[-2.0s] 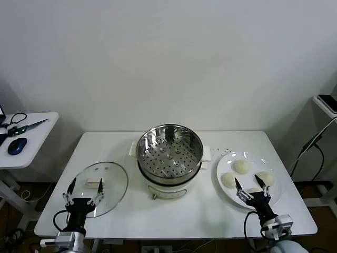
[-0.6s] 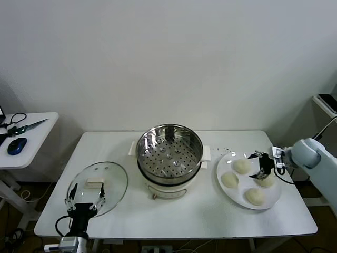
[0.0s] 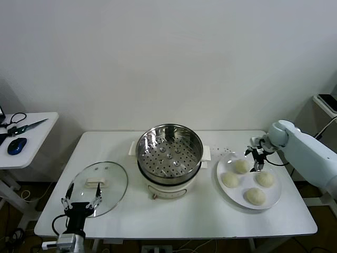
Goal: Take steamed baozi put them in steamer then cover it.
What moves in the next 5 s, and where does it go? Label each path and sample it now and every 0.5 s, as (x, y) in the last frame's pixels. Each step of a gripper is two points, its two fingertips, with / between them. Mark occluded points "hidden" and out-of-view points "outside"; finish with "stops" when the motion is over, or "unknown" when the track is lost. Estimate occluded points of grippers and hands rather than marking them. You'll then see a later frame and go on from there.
white baozi: (242, 167) (242, 167) (239, 160) (237, 153) (220, 145) (193, 138) (170, 135) (169, 143) stops
robot's left gripper: (73, 184)/(98, 183) (72, 185)/(98, 184) (72, 186)/(97, 185) (71, 187)/(97, 186) (73, 188)/(98, 187) (72, 187)/(97, 186) (71, 188)/(96, 187) (72, 190)/(97, 189) (73, 191)/(98, 190) (72, 188)/(98, 187) (70, 189)/(96, 189)
robot's right gripper: (245, 158)/(250, 174) (242, 161)/(247, 177) (241, 162)/(247, 175) (237, 149)/(243, 163) (209, 120)/(221, 131) (173, 124)/(188, 129) (163, 139)/(179, 140) (160, 144)/(178, 144) (167, 134)/(186, 136) (203, 127)/(215, 142) (227, 154)/(233, 172)

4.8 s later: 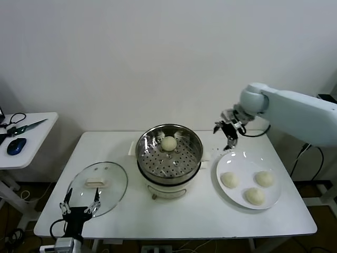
white baozi: (230, 180) (230, 180) (230, 180) (230, 180) (227, 162) (210, 140) (174, 127) (158, 146) (155, 155) stops
robot's left gripper: (72, 188)/(97, 188) (69, 191)/(95, 190) (70, 194)/(95, 193) (70, 195)/(96, 194) (70, 195)/(95, 194) (71, 193)/(97, 192) (72, 192)/(98, 192) (69, 194)/(96, 193) (70, 194)/(96, 194) (70, 193)/(97, 193) (71, 190)/(98, 190)
robot's right gripper: (221, 143)/(229, 160) (231, 166)/(236, 184) (231, 174)/(235, 191) (230, 176)/(234, 190) (231, 161)/(235, 176) (205, 122)/(208, 138) (169, 125)/(172, 141) (155, 146)/(159, 161) (156, 150)/(159, 167) (167, 139)/(171, 156) (208, 139)/(215, 157)

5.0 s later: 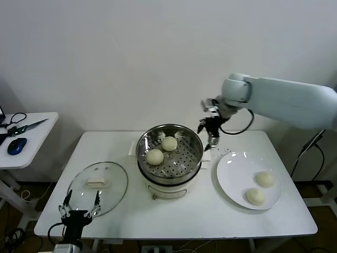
white baozi: (255, 196) (255, 196) (255, 196) (255, 196) (253, 188) (238, 176) (203, 158) (175, 148) (171, 167) stops
robot's left gripper: (71, 190)/(98, 190) (71, 193)/(97, 193) (71, 195)/(97, 195) (71, 196)/(97, 196) (71, 197)/(97, 197) (74, 196)/(100, 197) stops
robot's right gripper: (208, 139)/(215, 157) (242, 168)/(249, 187) (252, 185)/(260, 204) (253, 189)/(261, 206) (253, 188)/(260, 203) (237, 152)/(248, 165) (192, 128)/(208, 135) (165, 152)/(182, 153) (163, 171)/(181, 171) (161, 168)/(183, 168) (182, 138)/(201, 147)

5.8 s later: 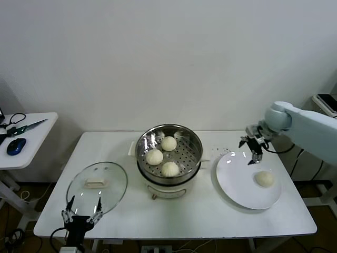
white baozi: (265, 179) (265, 179) (265, 179) (265, 179) (253, 157) (216, 126) (206, 136) (196, 145) (185, 154) stops
robot's left gripper: (74, 196)/(100, 197) (74, 197)/(99, 197) (74, 199)/(100, 200) (74, 199)/(100, 200) (78, 198)/(103, 199) (85, 196)/(110, 198) (85, 193)/(110, 195) (84, 193)/(109, 194) (84, 191)/(109, 192) (81, 190)/(106, 191) (78, 186)/(103, 187)
robot's right gripper: (244, 152)/(252, 169) (260, 168)/(267, 186) (264, 174)/(271, 191) (265, 174)/(270, 188) (251, 150)/(254, 164) (214, 122)/(216, 136) (186, 131)/(189, 145) (187, 145)/(190, 159) (185, 143)/(189, 160) (189, 133)/(193, 150) (190, 115)/(185, 133)

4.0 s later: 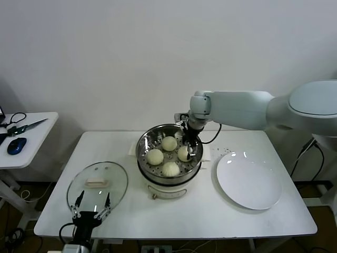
glass lid with white handle: (97, 189) (97, 189) (97, 189) (97, 189) (97, 189) (97, 189) (97, 189) (97, 189) (97, 189) (94, 188) (86, 183)
robot's left gripper: (84, 191)/(109, 192) (81, 190)/(106, 191) (78, 186)/(103, 187) (74, 179)/(100, 182) (84, 170)/(100, 183) (96, 175)/(100, 189) (94, 170)/(95, 183) (94, 165)/(96, 177) (94, 168)/(96, 175) (94, 172)/(94, 173) (86, 164)/(86, 165)
robot's right gripper: (185, 143)/(189, 160) (189, 133)/(193, 150) (190, 115)/(185, 133) (209, 107)/(195, 121) (236, 122)/(218, 130) (252, 145)/(234, 150) (256, 156)/(237, 160) (255, 161)/(236, 166) (251, 165)/(232, 170) (247, 167)/(229, 173) (248, 166)/(230, 172)

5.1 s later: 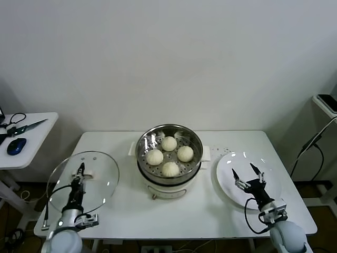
glass lid with white handle: (83, 182) (102, 170) (122, 157) (140, 147) (153, 148) (166, 149) (169, 150) stops
robot's left gripper: (84, 163)/(84, 164) (73, 147)/(74, 148) (105, 132)/(106, 134) (143, 124)/(144, 125) (168, 124)/(168, 126) (170, 127)/(170, 128) (169, 129)/(169, 131) (167, 130)/(167, 132) (165, 130)/(166, 134) (157, 128)/(160, 143) (133, 131)/(142, 147)
robot's right gripper: (249, 166)/(231, 171) (250, 165)/(232, 171) (249, 165)/(231, 171) (253, 168)/(235, 174) (255, 171)/(237, 177) (254, 171)/(236, 177) (253, 172)/(235, 177) (252, 172)/(234, 177) (252, 171)/(234, 177) (253, 169)/(235, 174) (253, 168)/(235, 173)

